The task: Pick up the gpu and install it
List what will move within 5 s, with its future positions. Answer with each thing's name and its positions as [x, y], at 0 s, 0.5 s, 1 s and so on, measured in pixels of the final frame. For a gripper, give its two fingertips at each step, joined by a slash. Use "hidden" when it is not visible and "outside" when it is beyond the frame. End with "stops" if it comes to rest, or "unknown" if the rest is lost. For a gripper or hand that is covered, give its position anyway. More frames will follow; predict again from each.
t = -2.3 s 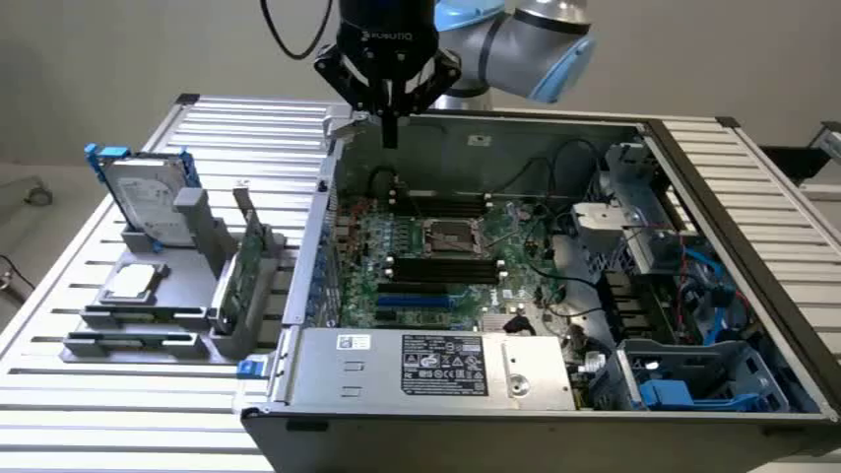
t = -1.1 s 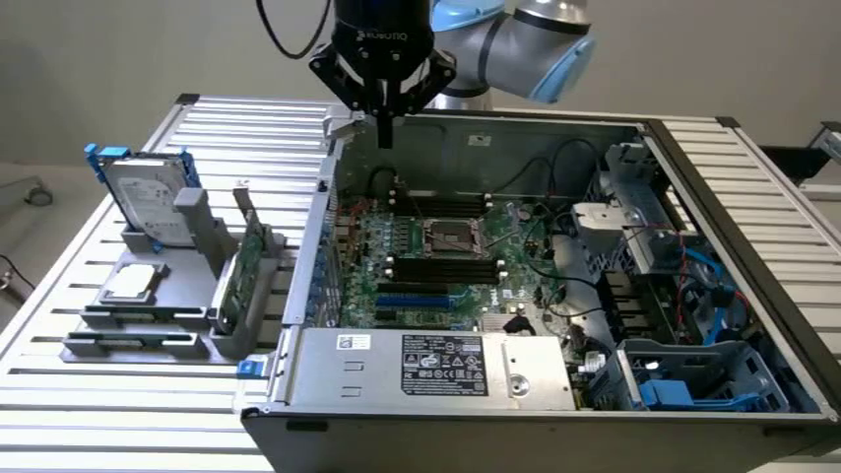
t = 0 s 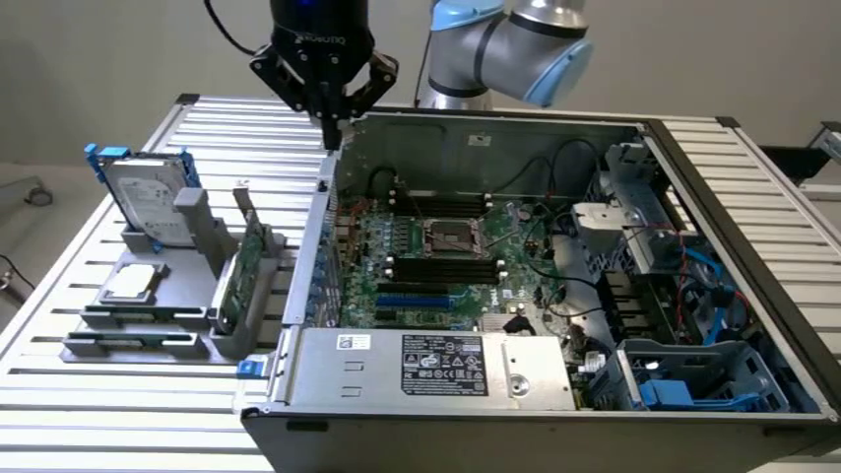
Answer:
gripper: [333, 144]/[333, 144] [312, 148]/[311, 148] [290, 152]/[289, 152] [268, 155]/[268, 155] [249, 159]/[249, 159] [234, 163]/[233, 163] [230, 168]/[229, 168] [225, 173]/[224, 173] stops

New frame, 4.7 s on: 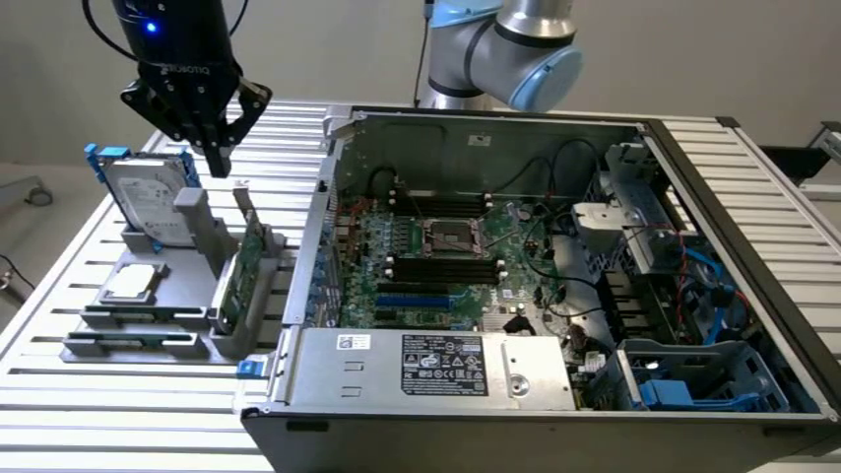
gripper: [223, 174]/[222, 174] [224, 174]/[220, 174] [233, 174]/[211, 173] [229, 182]/[203, 181] [225, 194]/[199, 193] [220, 215]/[194, 214] [220, 229]/[193, 228] [226, 235]/[200, 235] [232, 241]/[206, 241] [234, 247]/[209, 246] [237, 251]/[212, 251]

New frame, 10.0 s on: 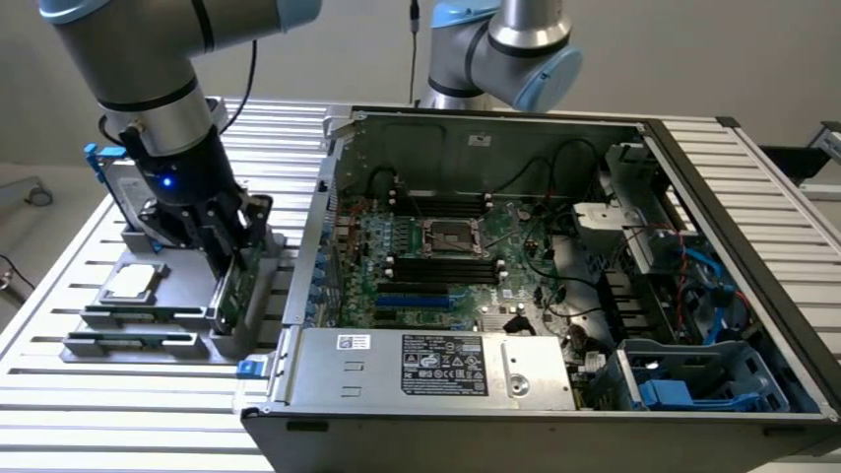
graphics card: [238, 273] [238, 273] [237, 272] [235, 270] [233, 267] [232, 265] [226, 255] [220, 242] [217, 230] [218, 217] [227, 201]
gripper: [246, 265]/[223, 266] [245, 266]/[224, 267] [242, 266]/[227, 267] [241, 266]/[227, 267] [241, 265]/[227, 266] [238, 257]/[223, 257] [232, 244]/[217, 244] [227, 230]/[212, 230] [224, 215]/[208, 215] [224, 199]/[208, 199] [233, 181]/[215, 182]

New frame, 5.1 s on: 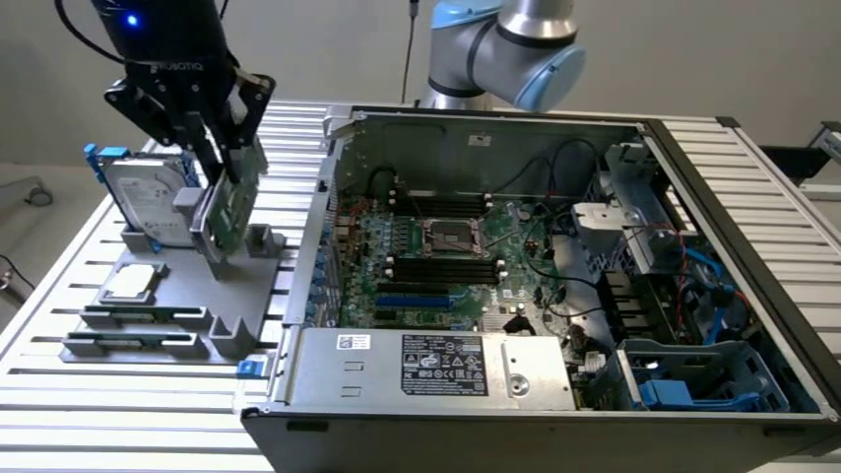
graphics card: [229, 197] [246, 184] [264, 170] [282, 155] [308, 159] [333, 163] [358, 167] [382, 172] [407, 178] [431, 183] [455, 189]
gripper: [236, 178]/[219, 178] [253, 159]/[235, 159] [271, 139]/[252, 139] [292, 127]/[273, 127] [317, 128]/[298, 128] [344, 130]/[325, 130] [369, 136]/[351, 135] [395, 142]/[377, 142] [420, 149]/[402, 149] [444, 157]/[426, 157] [464, 164]/[446, 164]

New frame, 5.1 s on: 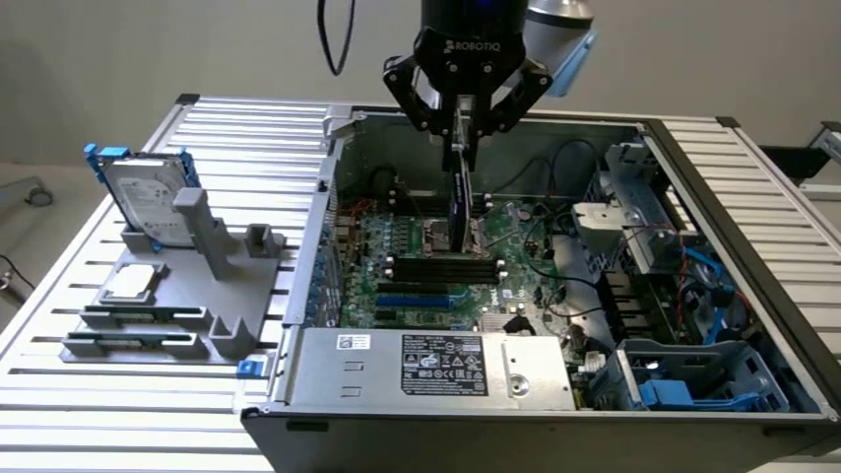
graphics card: [460, 191] [460, 191] [460, 191] [460, 192] [461, 194] [462, 197] [463, 200] [463, 202] [463, 205] stops
gripper: [464, 164]/[446, 164] [464, 164]/[447, 164] [464, 164]/[447, 164] [464, 164]/[447, 164] [464, 166]/[447, 167] [464, 168]/[447, 170] [463, 171]/[447, 174] [462, 175]/[447, 179] [461, 178]/[446, 183] [460, 181]/[446, 187] [459, 184]/[446, 190]

